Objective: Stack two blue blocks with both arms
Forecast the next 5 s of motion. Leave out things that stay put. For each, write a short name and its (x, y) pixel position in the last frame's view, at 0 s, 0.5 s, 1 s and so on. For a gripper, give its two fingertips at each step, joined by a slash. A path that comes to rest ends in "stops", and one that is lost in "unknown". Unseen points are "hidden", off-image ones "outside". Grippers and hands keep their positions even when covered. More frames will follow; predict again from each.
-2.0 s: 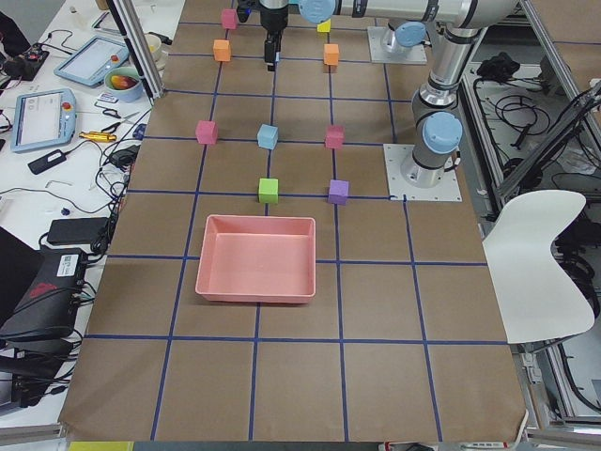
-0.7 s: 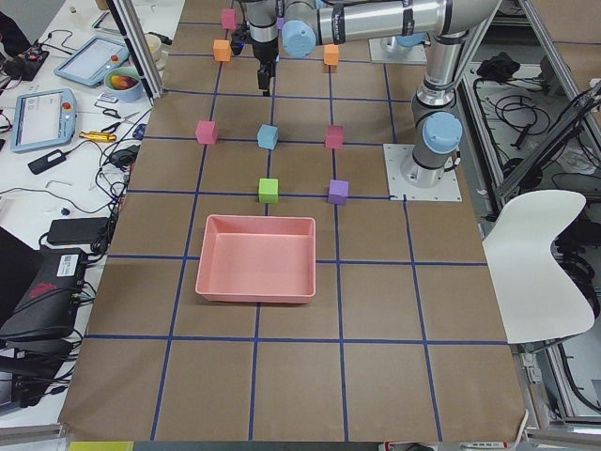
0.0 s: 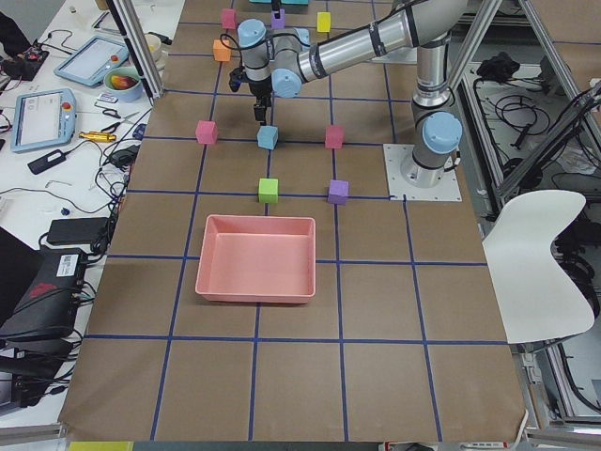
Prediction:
light blue block: (268, 137) (268, 137) (268, 137) (268, 137) (268, 137) (267, 137) (265, 135) (260, 131) (253, 125) (246, 118) (240, 110)
light blue block: (271, 52) (271, 52) (271, 52) (271, 52) (265, 49) (260, 47) hidden hidden hidden hidden (249, 89)
left gripper: (263, 125)/(260, 115) (264, 138)/(261, 128) (264, 142)/(262, 131) (265, 145)/(263, 133) (265, 144)/(263, 134) (265, 143)/(263, 134) (263, 140)/(261, 131) (258, 137)/(257, 127) (252, 131)/(250, 122) (244, 124)/(242, 115) (239, 116)/(238, 108)
right gripper: (277, 18)/(276, 10) (275, 37)/(274, 30) (273, 45)/(272, 38) (271, 52)/(270, 45) (265, 52)/(264, 44) (257, 53)/(256, 46) (247, 63)/(246, 56) (246, 75)/(245, 67) (246, 85)/(245, 78) (248, 92)/(247, 84) (247, 90)/(246, 81)

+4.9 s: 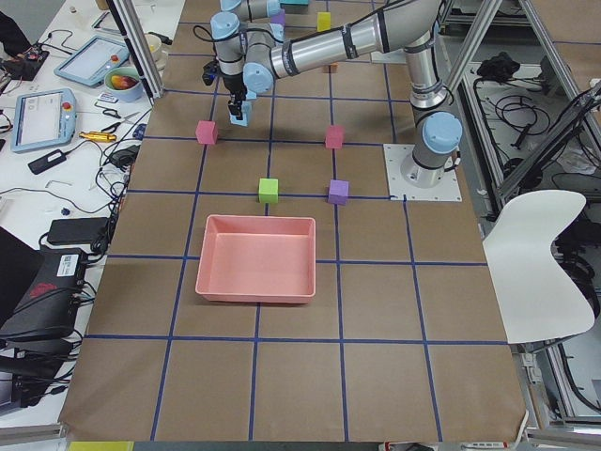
light blue block: (240, 114) (240, 99) (241, 83) (243, 78) stops
left gripper: (239, 119)/(238, 111) (239, 105)/(238, 97) (241, 90)/(240, 82) (243, 85)/(242, 77) (245, 83)/(244, 75) (247, 82)/(245, 73) (247, 82)/(246, 74) (248, 83)/(246, 74) (248, 84)/(246, 74) (246, 85)/(245, 74) (242, 86)/(240, 76)
right gripper: (248, 93)/(247, 84) (243, 80)/(242, 72) (241, 57)/(240, 49) outside outside outside outside outside outside outside outside

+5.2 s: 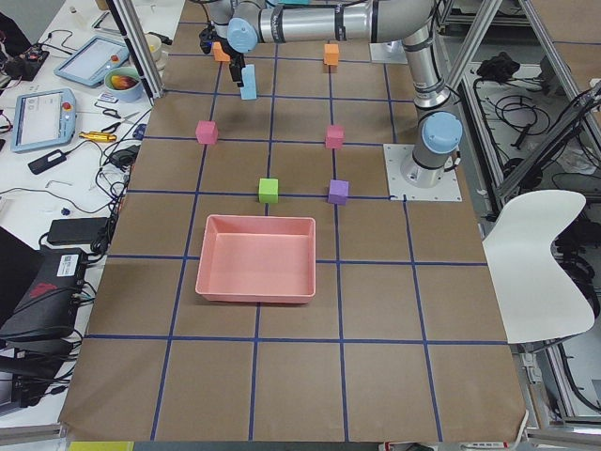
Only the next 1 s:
left gripper: (240, 86)/(239, 76) (253, 78)/(253, 68) (266, 70)/(267, 61)

